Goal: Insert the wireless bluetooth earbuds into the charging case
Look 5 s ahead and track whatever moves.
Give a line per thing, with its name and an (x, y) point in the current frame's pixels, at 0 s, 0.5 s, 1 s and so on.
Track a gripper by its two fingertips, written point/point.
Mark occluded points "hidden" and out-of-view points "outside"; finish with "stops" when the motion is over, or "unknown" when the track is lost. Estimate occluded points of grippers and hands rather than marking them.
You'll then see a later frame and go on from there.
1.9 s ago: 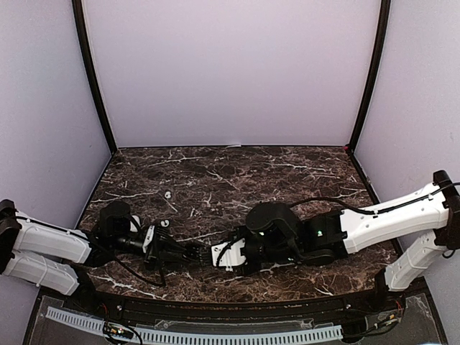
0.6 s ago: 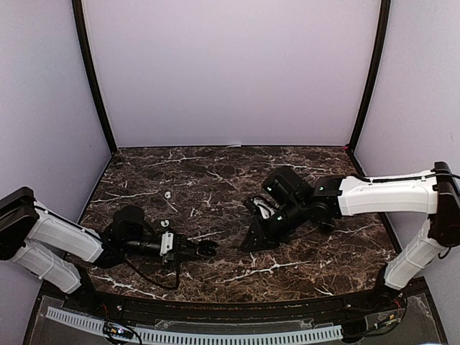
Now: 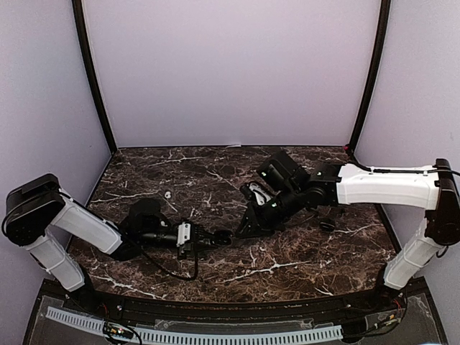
black charging case: (223, 236) (226, 235) (229, 234) (234, 235) (237, 236) (236, 237) (236, 237) (237, 238) (237, 240) (239, 240) (242, 239)
black earbud: (226, 238) (229, 237) (232, 236) (237, 236) (240, 237) (239, 238) (239, 239) (239, 240) (240, 241) (242, 241) hidden
robot's left gripper: (217, 237)/(217, 247) (221, 236)/(221, 245) (222, 235)/(222, 244) (228, 234)/(229, 243) (231, 236)/(231, 245) (230, 236)/(230, 244) (230, 237)/(230, 246) (231, 238)/(231, 247) (231, 239)/(231, 248) stops
robot's right gripper: (238, 235)/(241, 236) (241, 235)/(245, 235) (246, 236)/(250, 236) (250, 237)/(254, 237) (249, 238)/(253, 238) (252, 239)/(256, 239) (247, 238)/(251, 237) stops

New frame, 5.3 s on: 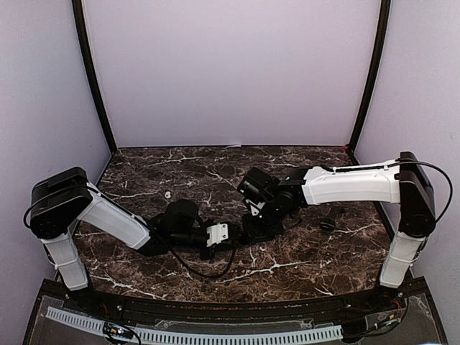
black charging case: (243, 239) (244, 239) (244, 239) (240, 237) (233, 226) (217, 213) (203, 201) (200, 206) (200, 215) stops
black earbud: hidden hidden hidden hidden (236, 228) (221, 214) (207, 202) (204, 207) (204, 216) stops
robot's left gripper: (237, 239)/(237, 247) (238, 239)/(238, 248) (239, 238)/(240, 247) (237, 236)/(238, 245) (227, 229)/(228, 237) (211, 218)/(212, 226) (198, 205)/(200, 211) (197, 211)/(199, 217) (196, 220)/(198, 226) stops
robot's right gripper: (248, 241)/(252, 240) (246, 243)/(252, 242) (243, 242)/(253, 242) (239, 239)/(254, 239) (247, 223)/(261, 223) (254, 212)/(264, 209) (264, 211)/(274, 208) (258, 216)/(267, 212) (258, 228)/(267, 223) stops

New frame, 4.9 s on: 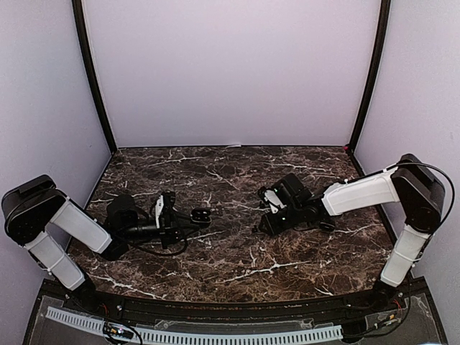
black earbud: (254, 229) (254, 229) (252, 230) (249, 231) (249, 231) (249, 231) (248, 233) (246, 235) (244, 236) (243, 240) (243, 241)
robot's right gripper: (260, 228)/(269, 224) (259, 227)/(265, 225) (254, 228)/(259, 226) (251, 229)/(257, 226) (250, 226)/(261, 221) (247, 231)/(263, 223) (249, 235)/(262, 228) (248, 235)/(259, 229) (240, 234)/(252, 227) (241, 241)/(248, 238) (240, 247)/(246, 245)

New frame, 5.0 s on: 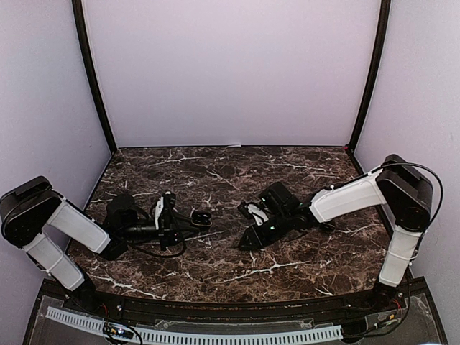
robot's right gripper: (239, 248)/(246, 245) (242, 242)/(247, 236) (233, 227)/(237, 222) (235, 239)/(238, 236) (243, 244)/(246, 240) (249, 251)/(253, 243) (248, 249)/(251, 241) (243, 250)/(246, 242) (246, 251)/(248, 245) (249, 249)/(251, 245) (250, 248)/(252, 244)

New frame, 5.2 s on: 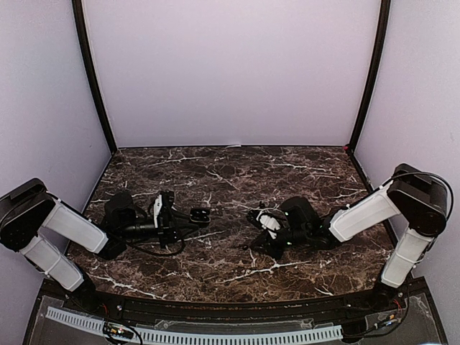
black charging case: (200, 216) (200, 216) (200, 216) (200, 216) (200, 216) (204, 223) (207, 228) (207, 228) (209, 231) (212, 234) (215, 240)
black earbud: (203, 216) (203, 216) (203, 216) (203, 216) (204, 217) (208, 224) (211, 229) (211, 230) (213, 232) (216, 236) (219, 242)
black earbud: (245, 247) (245, 247) (245, 247) (245, 247) (246, 246) (243, 238) (245, 220) (245, 214) hidden hidden hidden
robot's left gripper: (195, 219)/(197, 226) (195, 219)/(197, 226) (195, 219)/(197, 226) (195, 219)/(197, 226) (195, 219)/(197, 227) (201, 226)/(201, 234) (203, 231)/(202, 238) (203, 232)/(202, 239) (205, 234)/(203, 240) (208, 238)/(206, 245) (210, 243)/(208, 250)
robot's right gripper: (251, 247)/(252, 244) (245, 251)/(249, 242) (243, 249)/(245, 244) (241, 249)/(244, 243) (244, 247)/(246, 244) (245, 243)/(247, 239) (247, 218)/(249, 214) (246, 214)/(248, 209) (243, 221)/(244, 216) (242, 230)/(242, 224) (240, 237)/(240, 232)

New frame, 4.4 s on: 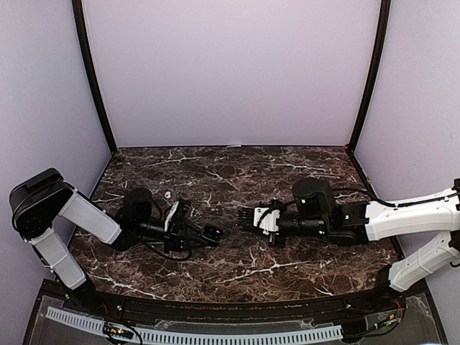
black charging case: (212, 234) (215, 240) (216, 241) (216, 242) (216, 243) (217, 245) (219, 248) (219, 249) stops
black earbud: (216, 235) (218, 242) (219, 243) (220, 245) (220, 245) (220, 246) hidden hidden hidden hidden hidden
robot's left gripper: (208, 237)/(206, 244) (210, 243)/(208, 250) (212, 244)/(209, 251) (211, 245)/(209, 252) (211, 246)/(209, 253) (212, 248)/(210, 255) (215, 250)/(212, 257) (216, 253)/(213, 261) stops
robot's right gripper: (242, 229)/(242, 223) (240, 237)/(240, 232) (239, 239)/(239, 234) (239, 242)/(238, 236) (239, 241)/(238, 236) (237, 247)/(236, 242) (226, 252)/(225, 247) (227, 254)/(225, 249) (223, 253)/(221, 248) stops

